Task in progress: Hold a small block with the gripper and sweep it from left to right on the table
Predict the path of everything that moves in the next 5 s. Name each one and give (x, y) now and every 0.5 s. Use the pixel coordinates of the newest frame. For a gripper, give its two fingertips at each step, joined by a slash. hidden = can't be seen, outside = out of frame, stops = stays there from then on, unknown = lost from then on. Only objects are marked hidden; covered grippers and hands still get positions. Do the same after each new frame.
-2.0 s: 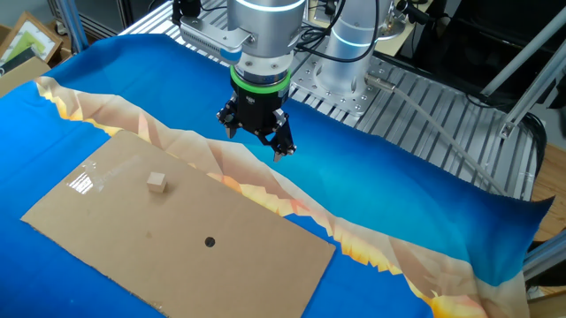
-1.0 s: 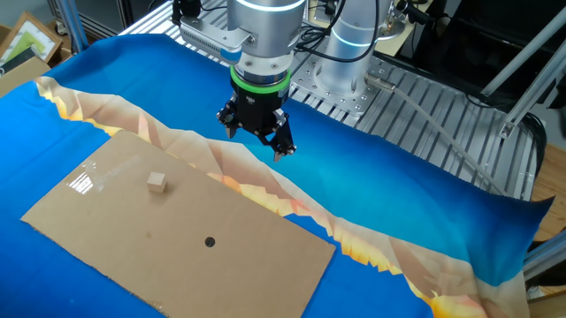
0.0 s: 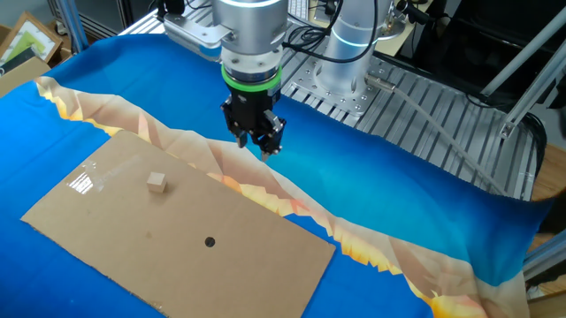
gripper: (263, 164)/(243, 153) (253, 159)/(253, 159) (253, 159)/(253, 159) (253, 160)/(253, 160) (248, 165)/(248, 165) (235, 171)/(235, 171) (215, 175)/(215, 175) (195, 175)/(195, 175) (183, 174)/(183, 174) stops

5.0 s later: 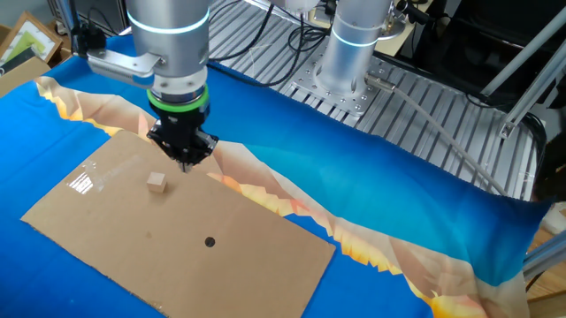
gripper: (183, 173)/(183, 173) (182, 174)/(182, 174) (182, 173)/(182, 173) (182, 173)/(182, 173) (184, 172)/(184, 172) (193, 169)/(190, 168) (191, 173)/(182, 169) (174, 177)/(165, 173) (156, 176)/(147, 173) (147, 176)/(138, 172) (147, 182)/(138, 178)

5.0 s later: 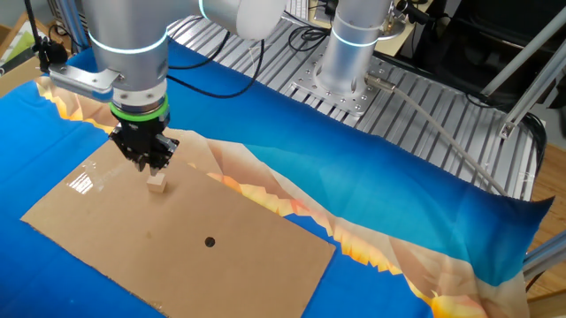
gripper: (147, 182)/(138, 179) (148, 181)/(139, 178) (147, 183)/(139, 179) (142, 180)/(142, 180) (150, 186)/(142, 183) (153, 186)/(139, 180) (156, 189)/(139, 182) (157, 191)/(140, 184) stops

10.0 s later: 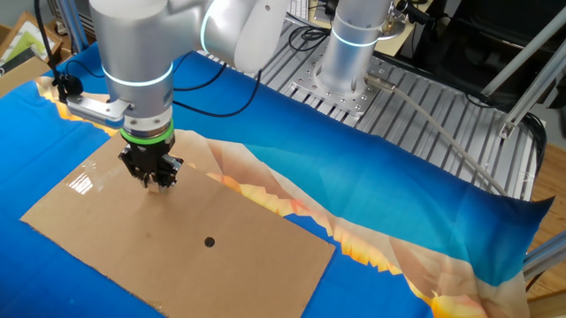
small wooden block: (156, 182) (158, 183) (160, 185) (160, 185) (160, 185) (161, 185) (161, 185) (162, 185) (167, 186) (172, 186) (176, 188)
gripper: (154, 195)/(142, 191) (155, 197)/(144, 193) (157, 198)/(145, 194) (158, 199)/(147, 195) (158, 199)/(147, 195) (158, 199)/(147, 195) (158, 199)/(147, 195) (162, 201)/(151, 197) (166, 202)/(156, 197) (168, 203)/(158, 198) (171, 204)/(160, 199)

